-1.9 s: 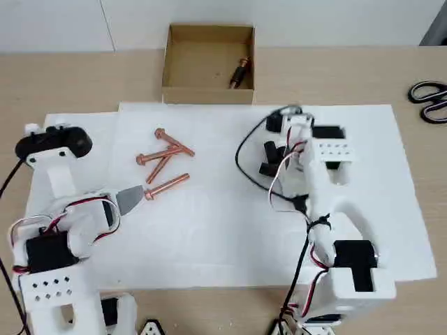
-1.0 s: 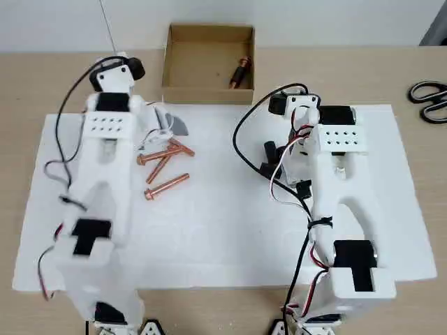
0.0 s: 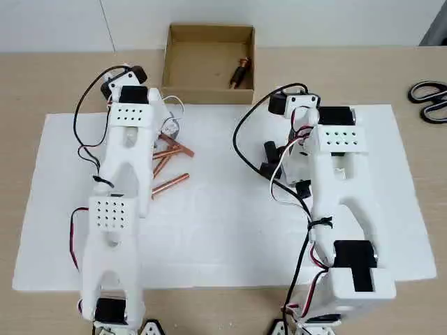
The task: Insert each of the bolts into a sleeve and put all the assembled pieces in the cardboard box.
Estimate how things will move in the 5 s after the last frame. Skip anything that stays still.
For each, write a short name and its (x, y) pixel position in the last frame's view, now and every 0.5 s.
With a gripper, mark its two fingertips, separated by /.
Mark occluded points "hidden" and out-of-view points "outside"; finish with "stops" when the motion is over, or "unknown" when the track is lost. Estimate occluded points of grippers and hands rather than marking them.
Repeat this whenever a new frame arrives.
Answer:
copper bolt: (174, 143) (173, 147) (186, 149) (197, 131) (198, 103) (198, 104) (201, 105) (219, 114) (241, 122) (253, 130) (255, 144)
black sleeve: hidden hidden hidden hidden hidden hidden (299, 183) (268, 187) (261, 188) stops
left gripper: (160, 140)/(172, 135) (164, 141)/(173, 137) (180, 142)/(187, 139) (192, 123)/(200, 122) (193, 94)/(202, 94) (193, 97)/(203, 98) (197, 98)/(207, 99) (214, 106)/(224, 108) (236, 115)/(247, 117) (249, 124)/(260, 126) (251, 140)/(262, 142)
right gripper: (289, 171)/(303, 172) (289, 172)/(303, 173) (289, 172)/(302, 174) (291, 168)/(304, 169) (302, 148)/(316, 147) (305, 165)/(320, 163) (289, 178)/(306, 175) (257, 181)/(275, 178) (249, 183)/(268, 179) stops

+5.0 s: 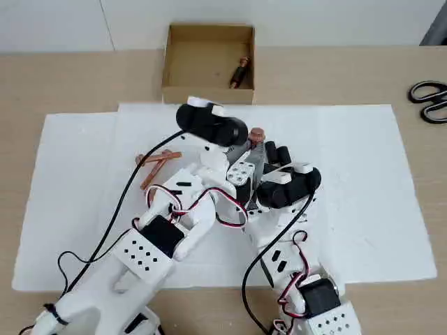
copper bolt: (255, 144) (261, 149) (260, 154) (258, 160) (255, 166) (254, 169) (253, 171) (251, 174) (249, 177) (251, 178) (253, 180)
left gripper: (251, 140)/(262, 142) (257, 144)/(268, 146) (256, 150)/(267, 152) (253, 156)/(264, 159) (251, 163)/(262, 165) (249, 166)/(260, 168) (248, 167)/(258, 171) (246, 170)/(256, 174) (243, 172)/(254, 177) (242, 172)/(256, 179) (240, 172)/(258, 180)

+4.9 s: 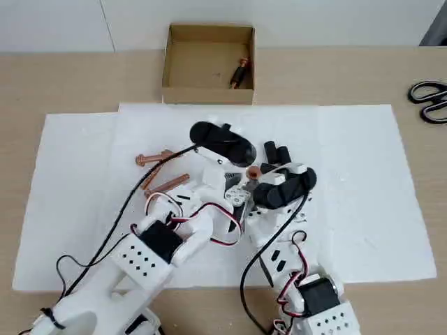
copper bolt: (253, 179) (252, 184) (258, 186) (278, 170) (275, 102) (247, 48) (223, 53) hidden hidden (226, 73) (226, 73)
black sleeve: (255, 190) (255, 190) (260, 190) (278, 174) (275, 106) (247, 49) (223, 52) hidden hidden (226, 75) (226, 75)
left gripper: (242, 173)/(258, 180) (234, 168)/(258, 180) (191, 162)/(220, 170) (124, 169)/(156, 169) (97, 180)/(131, 178) (99, 188)/(132, 186) (102, 193)/(134, 191) stops
right gripper: (246, 188)/(264, 184) (245, 188)/(264, 184) (250, 186)/(268, 181) (268, 169)/(286, 165) (264, 102)/(283, 99) (236, 46)/(254, 44) (213, 45)/(232, 42) (214, 39)/(236, 36) (215, 33)/(241, 29) (246, 21)/(275, 15) (270, 10)/(306, 8)

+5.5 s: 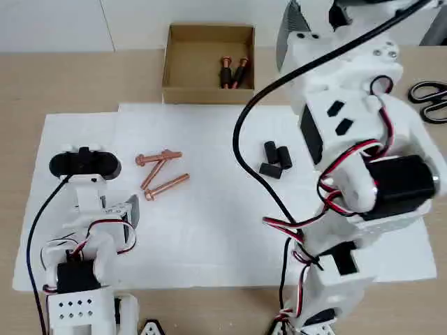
black sleeve: (271, 152) (271, 152) (271, 152) (270, 152) (263, 154) (255, 155) stops
left gripper: (103, 195)/(135, 194) (103, 195)/(135, 194) (103, 195)/(135, 194) (103, 195)/(135, 194) (103, 195)/(135, 194) (103, 195)/(135, 194) (103, 195)/(135, 194) (103, 195)/(135, 194) (104, 198)/(136, 197) (99, 187)/(132, 185) (130, 165)/(156, 167)
right gripper: (292, 0)/(335, 2) (274, 85)/(305, 81) (284, 124)/(307, 124) (274, 145)/(296, 147) (270, 152)/(292, 155) (274, 154)/(295, 157) (282, 155)/(298, 158) (281, 157)/(295, 160) (282, 158)/(296, 161) (288, 149)/(302, 151) (290, 148)/(304, 150)

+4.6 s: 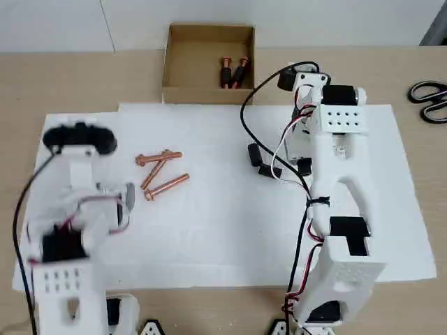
copper bolt: (156, 170) (156, 170) (156, 170) (156, 169) (169, 173) (183, 169) (166, 155) (134, 165) (136, 185) (137, 205) (136, 205)
copper bolt: (167, 186) (167, 186) (167, 186) (166, 185) (170, 191) (175, 198) stops
left gripper: (98, 184)/(131, 182) (138, 161)/(162, 163) (145, 166)/(166, 171) (152, 165)/(165, 169) (167, 166)/(176, 169) (182, 162)/(191, 166) (164, 148)/(173, 150) (131, 156)/(141, 158) (132, 176)/(142, 178) (133, 196)/(143, 198) (128, 188)/(151, 190)
right gripper: (290, 147)/(304, 149) (290, 149)/(304, 150) (290, 149)/(304, 150) (290, 149)/(304, 150) (289, 155)/(303, 157) stops

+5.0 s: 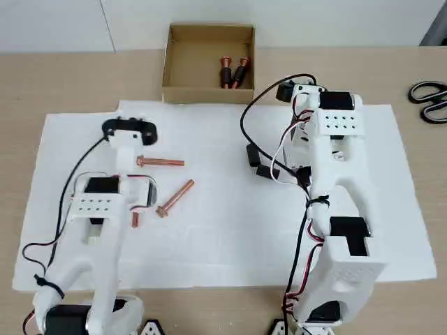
copper bolt: (136, 205) (136, 205) (136, 205) (134, 204) (126, 195) (137, 176) (150, 150) (163, 128) (186, 118) (191, 126) (212, 130)
black sleeve: hidden hidden hidden hidden hidden hidden hidden hidden (242, 181) (227, 181) (229, 187)
left gripper: (128, 188)/(151, 190) (127, 190)/(149, 191) (127, 191)/(146, 192) (129, 191)/(140, 191) (122, 181)/(132, 180) (132, 160)/(142, 160) (145, 139)/(155, 139) (158, 121)/(169, 119) (180, 112)/(192, 110) (186, 119)/(198, 119) (207, 124)/(219, 124)
right gripper: (288, 156)/(302, 158) (285, 156)/(299, 158) (285, 156)/(299, 158) (285, 156)/(299, 158) (285, 156)/(299, 158) (297, 135)/(312, 135) (291, 140)/(307, 137) (263, 158)/(279, 154) (233, 179)/(249, 174) (217, 177)/(234, 172) (219, 184)/(236, 179)

